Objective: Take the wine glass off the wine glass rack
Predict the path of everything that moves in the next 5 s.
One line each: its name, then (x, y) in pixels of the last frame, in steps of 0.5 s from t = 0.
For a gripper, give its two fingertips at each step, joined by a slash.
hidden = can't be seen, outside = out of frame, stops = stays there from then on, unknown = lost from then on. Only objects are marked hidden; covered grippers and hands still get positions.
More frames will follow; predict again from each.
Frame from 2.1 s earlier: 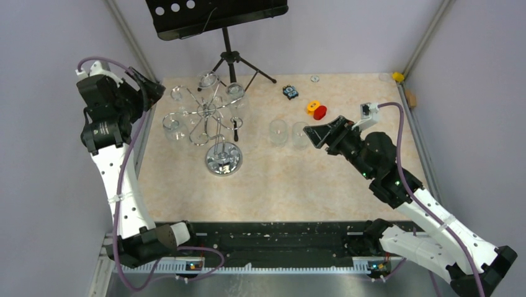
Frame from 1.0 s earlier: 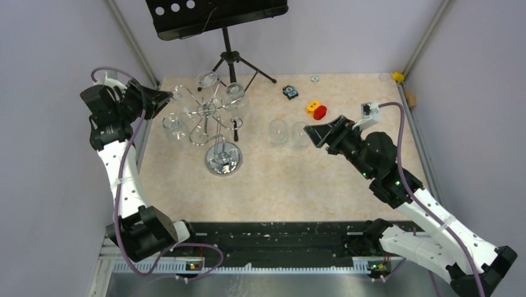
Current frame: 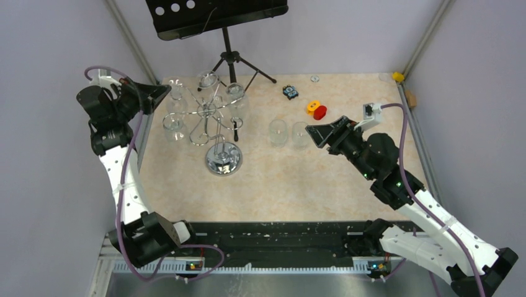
clear long-stemmed wine glass: (176, 97) (179, 91) (183, 94) (179, 100) (154, 105) (151, 88) (193, 87) (236, 86) (273, 102) (293, 120) (296, 121)
robot's left gripper: (168, 85)/(168, 85) (171, 78)/(171, 78) (176, 82)/(176, 82) (173, 90)/(173, 90) (147, 87)/(147, 87) (146, 76)/(146, 76) (167, 69)/(167, 69) (217, 78)/(217, 78) (271, 95)/(271, 95) (288, 111)/(288, 111) (289, 113)/(289, 113)
robot's right gripper: (309, 126)/(319, 129) (309, 125)/(320, 129) (308, 125)/(319, 129) (309, 125)/(320, 129) (310, 125)/(321, 129) (307, 126)/(318, 129) (301, 124)/(312, 124) (297, 126)/(307, 117) (301, 124)/(308, 110) (294, 127)/(298, 117) (288, 124)/(288, 123)

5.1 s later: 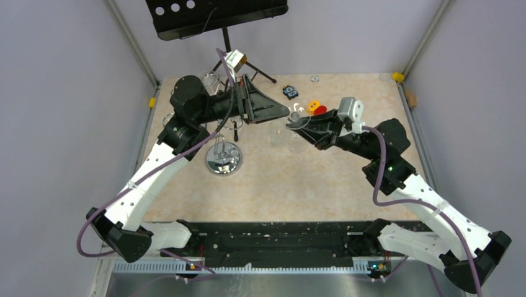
clear long-stemmed wine glass: (297, 121) (322, 114) (338, 100) (331, 104) (341, 100) (336, 101) (337, 102) (346, 101) (348, 98) (340, 94) (330, 104)
robot's left gripper: (289, 111)/(289, 109) (284, 108)/(283, 104) (302, 114)/(298, 110) (305, 109)/(303, 107) (298, 108)/(297, 105) (308, 109)/(307, 106) (310, 104)/(310, 104) (319, 101)/(319, 101) (328, 97)/(328, 97) (328, 85)/(328, 85) (326, 118)/(326, 118)
robot's right gripper: (289, 121)/(289, 120) (333, 92)/(333, 92) (361, 81)/(361, 81) (350, 85)/(350, 85) (363, 84)/(363, 84) (354, 86)/(354, 86) (359, 88)/(358, 88) (367, 91)/(367, 91) (373, 95)/(372, 95) (355, 112)/(361, 116) (371, 121)/(385, 125)

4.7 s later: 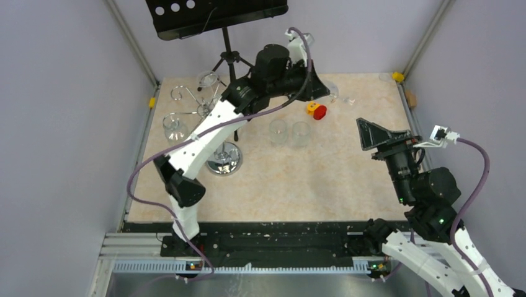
clear long-stemmed wine glass: (334, 93) (328, 115) (324, 127) stops
robot's left gripper: (329, 92)/(329, 92) (324, 131)/(324, 131) (324, 136)/(324, 136) (323, 132)/(329, 137) (329, 123)/(342, 132) (328, 114)/(342, 122) (295, 90)/(318, 102) (240, 75)/(268, 83) (194, 88)/(224, 90) (186, 100)/(215, 99) (192, 102)/(220, 103)
robot's right gripper: (359, 118)/(370, 122) (372, 123)/(387, 127) (370, 125)/(383, 130) (363, 128)/(375, 132) (360, 127)/(372, 132) (360, 127)/(372, 132) (335, 123)/(347, 125) (287, 107)/(296, 110) (255, 75)/(265, 77) (236, 82)/(246, 84) (232, 84)/(237, 84)

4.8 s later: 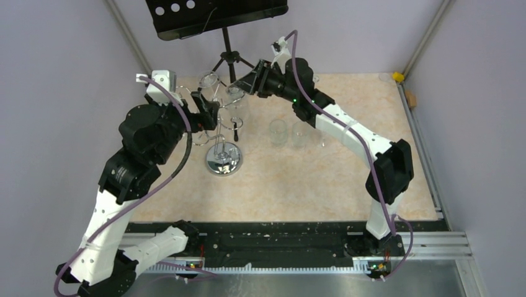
clear short-stemmed wine glass: (237, 99) (237, 99) (236, 97) (236, 94) (237, 93) (238, 94) (237, 96) (231, 98) (228, 96) (231, 88) (242, 81)
robot's left gripper: (189, 101)/(218, 102) (194, 104)/(222, 106) (199, 107)/(227, 110) (201, 108)/(228, 110) (200, 108)/(228, 110) (200, 108)/(228, 110) (197, 108)/(225, 109) (192, 109)/(221, 109) (186, 110)/(214, 109) (183, 111)/(212, 109) (189, 112)/(217, 112)
robot's right gripper: (234, 84)/(240, 85) (231, 84)/(234, 85) (231, 86)/(234, 86) (233, 86)/(233, 86) (240, 84)/(240, 84) (243, 84)/(243, 84) (238, 87)/(239, 88) (232, 89)/(232, 89) (227, 86)/(227, 86) (229, 78)/(230, 78) (241, 70)/(241, 70)

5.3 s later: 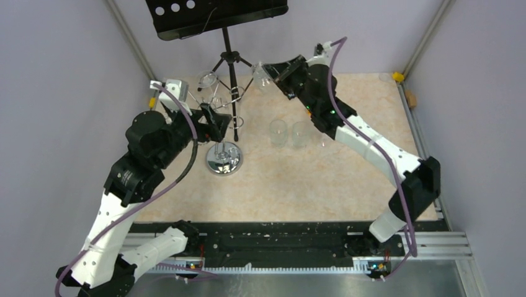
clear short-stemmed wine glass: (262, 76) (298, 76) (296, 78) (293, 80) (288, 83) (281, 91) (287, 106) (292, 133) (287, 150) (280, 157) (276, 161)
robot's left gripper: (206, 110)/(231, 114) (255, 101)/(269, 105) (282, 87)/(283, 80) (280, 82)/(276, 79) (273, 88)/(270, 89) (273, 94)/(272, 95) (290, 105)/(292, 105) (301, 133)/(303, 134) (294, 154)/(296, 155) (282, 162)/(284, 163) (283, 164)/(285, 165)
robot's right gripper: (264, 67)/(264, 67) (307, 66)/(307, 66) (317, 71)/(317, 71) (313, 69)/(313, 69) (314, 73)/(314, 73) (311, 76)/(307, 79) (316, 95)/(321, 102) (343, 115)/(355, 122) (348, 120)/(360, 127) (344, 121)/(356, 128) (342, 122)/(354, 129)

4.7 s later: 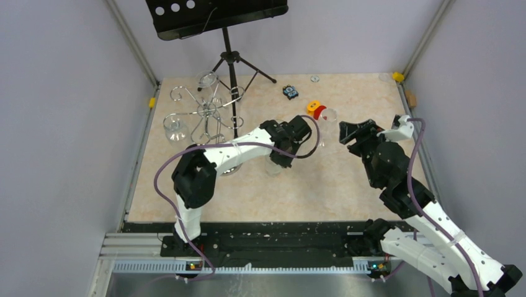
robot's left gripper: (282, 165)/(283, 166) (280, 162)/(286, 165) (283, 136)/(297, 143) (249, 82)/(274, 88) (189, 64)/(215, 59) (188, 75)/(197, 69) (191, 83)/(201, 76) (196, 87)/(203, 79) (200, 84)/(202, 77) (203, 79)/(203, 79) (205, 72)/(205, 72)

